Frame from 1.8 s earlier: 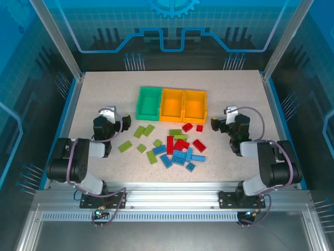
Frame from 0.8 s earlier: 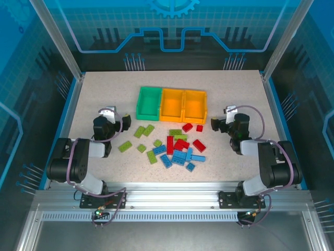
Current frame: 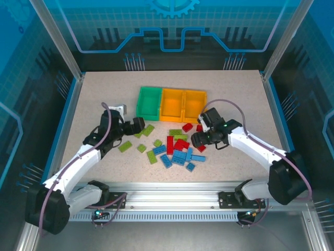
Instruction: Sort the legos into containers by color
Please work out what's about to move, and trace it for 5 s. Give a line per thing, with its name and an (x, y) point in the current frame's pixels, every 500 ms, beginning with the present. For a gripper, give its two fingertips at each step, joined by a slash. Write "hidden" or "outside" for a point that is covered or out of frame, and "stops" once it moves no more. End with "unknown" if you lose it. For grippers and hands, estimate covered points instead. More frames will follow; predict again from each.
green bin: (149, 104) (149, 104) (149, 104) (149, 104) (149, 104) (151, 104) (155, 103) (159, 101) stops
orange bin: (172, 105) (172, 105) (172, 105) (172, 105) (172, 105) (174, 105) (179, 104) (182, 102) stops
orange bin: (195, 107) (195, 107) (195, 107) (195, 107) (195, 107) (197, 106) (202, 105) (205, 104) stops
red lego brick: (199, 146) (199, 146) (200, 146) (199, 140) (195, 120) (195, 108) (200, 109) (202, 109) (202, 109) hidden hidden
robot's left gripper: (125, 123)/(141, 121) (133, 137)/(150, 134) (134, 138)/(150, 134) (133, 137)/(150, 134) (135, 133)/(151, 130) (136, 128)/(153, 125) stops
robot's right gripper: (196, 141)/(210, 137) (195, 151)/(208, 146) (195, 148)/(204, 144) (197, 146)/(201, 144) (194, 113)/(199, 113) (193, 111)/(198, 112) (198, 109)/(205, 111) (195, 107)/(207, 109) (195, 130)/(207, 131) (196, 131)/(206, 132) (199, 130)/(204, 131)

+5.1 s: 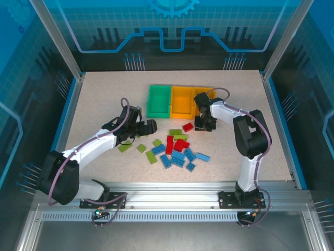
red lego brick: (187, 127) (187, 127) (187, 127) (187, 127) (187, 127) (187, 127) (187, 127) (189, 128) (194, 129) (197, 124) (199, 114)
robot's left gripper: (137, 130)/(154, 127) (137, 130)/(154, 127) (141, 132)/(158, 130) (143, 130)/(160, 128) (143, 130)/(160, 128) (143, 132)/(160, 130) (143, 133)/(159, 131) stops
robot's right gripper: (199, 130)/(204, 130) (200, 122)/(205, 123) (200, 105)/(206, 106) (197, 107)/(209, 108) (181, 121)/(193, 124) (180, 124)/(192, 128) (181, 127)/(192, 132) (185, 129)/(192, 132) (188, 130)/(193, 132) (194, 125)/(200, 126) (202, 102)/(207, 103)

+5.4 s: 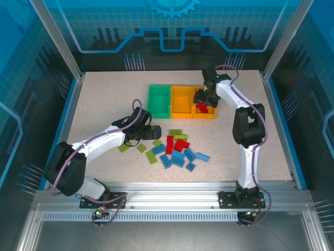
green lego brick: hidden (139, 132) hidden hidden hidden hidden hidden hidden hidden hidden (155, 106)
robot's left gripper: (140, 134)/(157, 133) (136, 130)/(153, 130) (131, 134)/(147, 134) (130, 133)/(144, 135) (133, 132)/(144, 135) (132, 132)/(142, 135) (133, 132)/(143, 136) (134, 132)/(139, 133) (143, 100)/(148, 101) (157, 100)/(162, 101) (147, 111)/(162, 115)
robot's right gripper: (197, 103)/(208, 106) (198, 106)/(209, 109) (197, 106)/(209, 108) (197, 106)/(209, 108) (197, 106)/(209, 109) (197, 106)/(209, 109) (197, 106)/(209, 109) (197, 108)/(209, 111) (197, 107)/(209, 110) (195, 114)/(207, 116) (196, 114)/(208, 116)

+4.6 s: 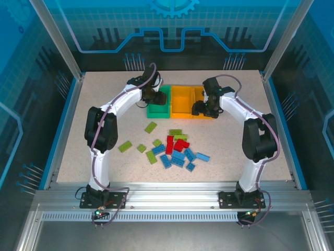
green lego brick: (151, 127) (151, 127) (151, 127) (151, 127) (150, 126) hidden (162, 107) stops
robot's left gripper: (155, 101)/(163, 102) (145, 116)/(159, 121) (147, 123)/(158, 128) (147, 126)/(155, 130) (148, 127)/(152, 129) (153, 104)/(158, 105) (157, 101)/(165, 102) (147, 105)/(162, 105) (136, 119)/(152, 117) (132, 121)/(148, 118) (131, 124)/(147, 121)
robot's right gripper: (195, 114)/(207, 116) (196, 115)/(208, 117) (196, 115)/(208, 117) (197, 115)/(209, 117) (199, 114)/(211, 116) (199, 114)/(211, 116) (187, 128)/(198, 126) (183, 141)/(191, 136) (182, 146)/(189, 140) stops

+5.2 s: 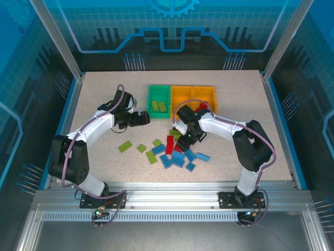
red lego brick: hidden (183, 143) (183, 143) hidden hidden (189, 140) (198, 122) (205, 103) (208, 104) (210, 107) (210, 107)
robot's left gripper: (131, 124)/(147, 121) (130, 124)/(146, 121) (130, 125)/(146, 121) (130, 126)/(146, 123) (128, 127)/(144, 123) (128, 127)/(144, 123) (123, 130)/(140, 126) (119, 143)/(136, 137) (118, 150)/(134, 142) (118, 154)/(133, 144) (118, 153)/(128, 147)
robot's right gripper: (183, 148)/(190, 141) (186, 144)/(192, 139) (185, 146)/(191, 140) (183, 148)/(189, 142) (184, 144)/(188, 140) (192, 141)/(194, 139) (202, 122)/(205, 121) (205, 106)/(208, 106) (203, 101)/(213, 102) (201, 100)/(213, 101) (203, 102)/(215, 103)

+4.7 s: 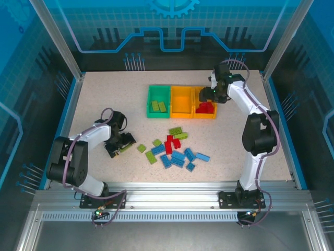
red lego brick: (176, 143) (176, 143) (176, 143) (176, 143) (176, 143) (176, 143) (176, 143) (187, 126) (197, 110) (200, 106) (199, 108)
green lego brick: (125, 146) (124, 148) hidden hidden (158, 108) stops
robot's left gripper: (118, 154)/(131, 145) (118, 153)/(128, 147) (125, 133)/(135, 128) (149, 98)/(159, 96) (149, 100)/(165, 99) (145, 103)/(162, 102) (136, 113)/(153, 110) (134, 115)/(151, 112) (140, 127)/(158, 127) (137, 137)/(155, 136) (131, 152)/(148, 145)
robot's right gripper: (202, 100)/(214, 101) (204, 102)/(216, 103) (205, 106)/(217, 106) (193, 120)/(205, 118) (185, 135)/(198, 133) (175, 144)/(187, 141) (173, 146)/(183, 142) (177, 143)/(181, 141) (199, 110)/(204, 110) (201, 101)/(205, 102) (197, 100)/(207, 101)

